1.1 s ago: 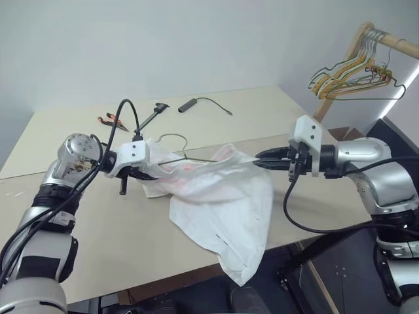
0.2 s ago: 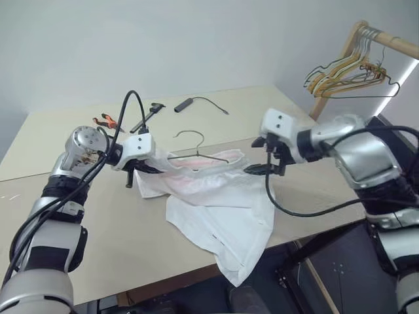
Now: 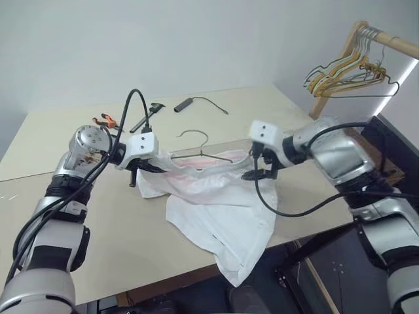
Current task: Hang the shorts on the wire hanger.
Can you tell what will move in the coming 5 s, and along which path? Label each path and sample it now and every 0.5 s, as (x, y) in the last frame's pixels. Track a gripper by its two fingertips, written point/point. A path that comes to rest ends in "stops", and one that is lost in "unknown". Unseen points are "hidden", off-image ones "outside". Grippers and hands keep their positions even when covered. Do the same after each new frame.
white shorts: (217, 201) (217, 202) (216, 204) (233, 203) (284, 185) (342, 157) (359, 162) (368, 168) (377, 176) (383, 186) (387, 197)
wire hanger: (201, 155) (206, 152) (221, 154) (271, 151) (352, 134) (416, 98) hidden hidden hidden hidden hidden
left gripper: (166, 168)/(168, 171) (170, 167)/(171, 171) (176, 142)/(179, 161) (180, 94)/(193, 120) (201, 48)/(225, 67) (219, 26)/(246, 41) (224, 45)/(249, 63) (227, 48)/(251, 67) (229, 48)/(253, 70) (228, 51)/(251, 74) (221, 60)/(244, 83)
right gripper: (249, 153)/(240, 177) (231, 170)/(229, 174) (244, 179)/(242, 183) (279, 186)/(276, 188) (341, 146)/(333, 177) (392, 136)/(382, 150) (407, 127)/(398, 150) outside outside outside outside

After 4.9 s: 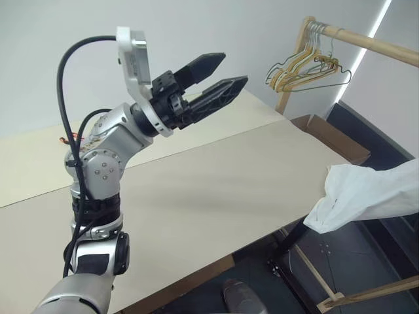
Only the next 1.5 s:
white shorts: (388, 194) (383, 208) (379, 221) (383, 234)
left gripper: (225, 54)/(248, 77) (203, 82)/(226, 106) (181, 111)/(205, 134) (164, 132)/(188, 156)

